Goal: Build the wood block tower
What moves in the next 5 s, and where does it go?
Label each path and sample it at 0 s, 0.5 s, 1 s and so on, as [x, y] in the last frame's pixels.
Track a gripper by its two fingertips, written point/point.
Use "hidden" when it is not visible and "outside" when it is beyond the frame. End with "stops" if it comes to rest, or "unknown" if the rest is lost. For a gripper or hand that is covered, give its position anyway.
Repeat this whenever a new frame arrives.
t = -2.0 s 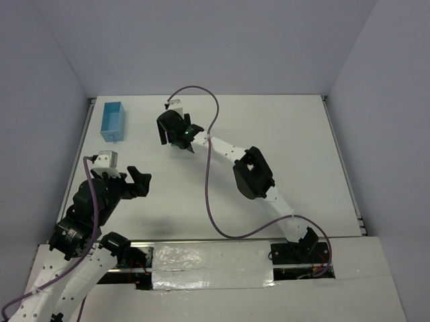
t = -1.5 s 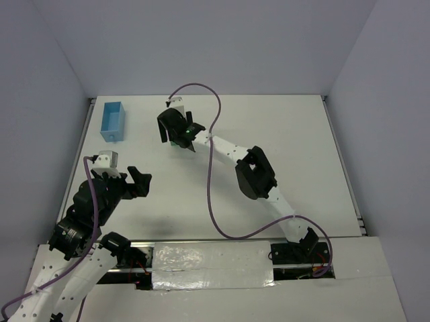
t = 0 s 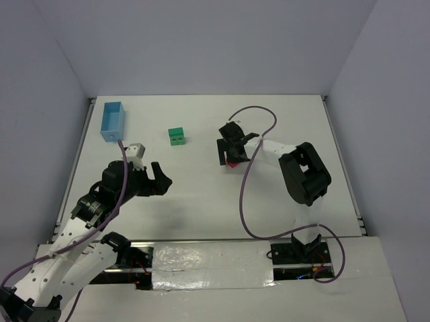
red triangular roof block: [232, 162] [231, 164] hidden hidden [183, 195] hidden hidden [177, 179] [173, 177] [170, 177] [169, 178]
robot's left gripper: [151, 180]/[171, 180] [153, 181]/[173, 182] [165, 185]/[182, 186] [168, 184]/[180, 179] [179, 191]/[187, 186] [183, 191]/[186, 190] [183, 190]/[186, 189] [179, 177]/[181, 178] [175, 175]/[174, 179] [173, 176]/[172, 179] [173, 176]/[170, 180]
robot's right gripper: [226, 162]/[244, 159] [226, 164]/[238, 161] [214, 168]/[226, 161] [191, 188]/[199, 173] [177, 197]/[182, 179] [172, 196]/[177, 179] [171, 204]/[178, 177] [187, 196]/[197, 177] [181, 187]/[184, 183] [175, 184]/[179, 181] [170, 185]/[172, 182]

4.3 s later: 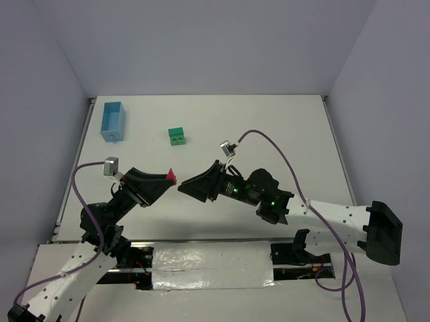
red triangular roof block: [171, 177] [169, 178] [169, 177] [168, 180] [167, 185] [168, 189] [169, 192] [165, 191] [152, 187] [149, 186] [149, 190]
robot's left gripper: [174, 176]/[173, 179] [173, 176]/[171, 180] [173, 176]/[171, 180] [174, 173]/[172, 182] [167, 170]/[171, 181] [177, 182]/[178, 190] [179, 184]/[179, 190] [173, 181]/[173, 187] [159, 175]/[158, 181] [154, 172]/[153, 178] [155, 173]/[153, 178]
robot's right gripper: [178, 186]/[181, 183] [172, 184]/[175, 180] [170, 185]/[172, 182] [169, 186]/[171, 181] [170, 191]/[172, 186] [171, 196]/[173, 190] [174, 199]/[175, 192] [175, 200]/[177, 182] [167, 190]/[169, 179] [157, 188]/[161, 178] [152, 186]/[154, 180]

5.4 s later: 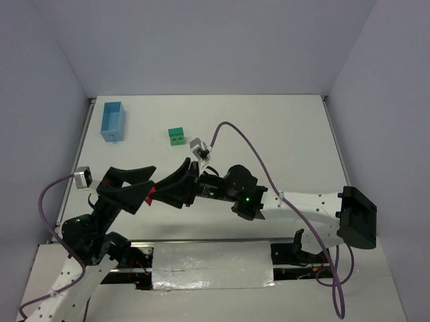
red triangular roof block: [149, 194] [166, 199] [183, 206] [187, 209] [184, 205] [181, 202] [180, 199] [178, 196] [177, 193] [181, 195] [188, 199]
robot's left gripper: [155, 167]/[152, 180] [148, 168]/[157, 180] [168, 192]/[169, 220] [174, 189]/[175, 218] [179, 188]/[180, 214] [181, 189]/[182, 209] [182, 193]/[183, 203] [178, 190]/[178, 200] [177, 188]/[177, 198] [178, 176]/[179, 202] [178, 176]/[179, 203]
robot's right gripper: [150, 194]/[151, 186] [176, 195]/[177, 185] [189, 208]/[187, 197] [191, 213]/[189, 202] [189, 209]/[187, 198] [183, 204]/[182, 194] [182, 206]/[182, 189] [193, 211]/[193, 188] [182, 199]/[182, 187] [183, 200]/[183, 189] [194, 205]/[194, 195]

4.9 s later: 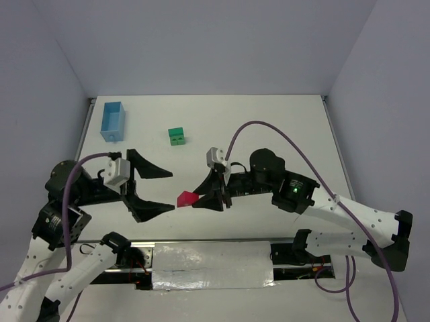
red triangular roof block: [187, 199] [188, 197] [187, 197] [186, 197] [187, 195] [188, 179] [185, 146] [174, 119] [176, 126] [176, 127] [176, 129]
robot's left gripper: [173, 174]/[176, 204] [183, 179]/[183, 201] [185, 183]/[184, 202] [186, 183]/[185, 200] [187, 184]/[186, 198] [187, 183]/[187, 192] [184, 138]/[188, 144] [173, 116]/[173, 122] [175, 121]/[176, 127] stops
robot's right gripper: [192, 204]/[192, 194] [193, 202]/[193, 192] [191, 201]/[191, 191] [190, 202]/[191, 192] [191, 200]/[191, 190] [191, 206]/[194, 178] [219, 190]/[231, 167] [218, 191]/[232, 173] stops

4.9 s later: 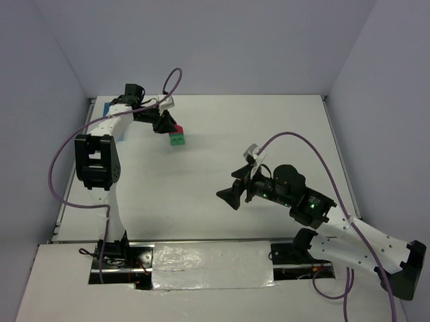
robot's left gripper: [176, 124]/[177, 130] [174, 124]/[175, 129] [174, 123]/[176, 128] [174, 123]/[176, 129] [174, 120]/[178, 134] [171, 117]/[178, 130] [151, 83]/[169, 98] [166, 137]/[166, 137] [173, 144]/[173, 144] [175, 137]/[175, 137] [176, 137]/[176, 137]

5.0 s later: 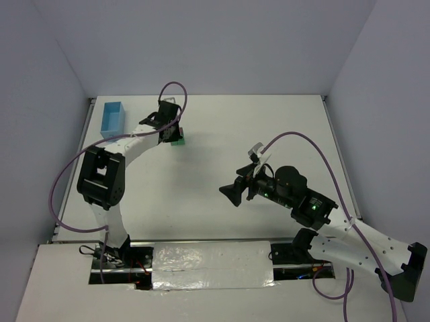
robot's left gripper: [176, 137]/[176, 137] [176, 137]/[176, 137] [175, 136]/[175, 136] [178, 137]/[178, 137] [168, 135]/[168, 135] [160, 140]/[160, 140] [164, 133]/[164, 133] [165, 133]/[165, 133] [166, 130]/[166, 130] [163, 128]/[163, 128] [116, 141]/[139, 132]
robot's right gripper: [220, 187]/[236, 171] [220, 187]/[236, 171] [220, 188]/[235, 172] [219, 189]/[235, 172] [219, 189]/[235, 172] [219, 189]/[235, 172] [219, 189]/[234, 173] [219, 189]/[234, 173] [218, 191]/[233, 174] [218, 191]/[233, 174] [241, 170]/[263, 164]

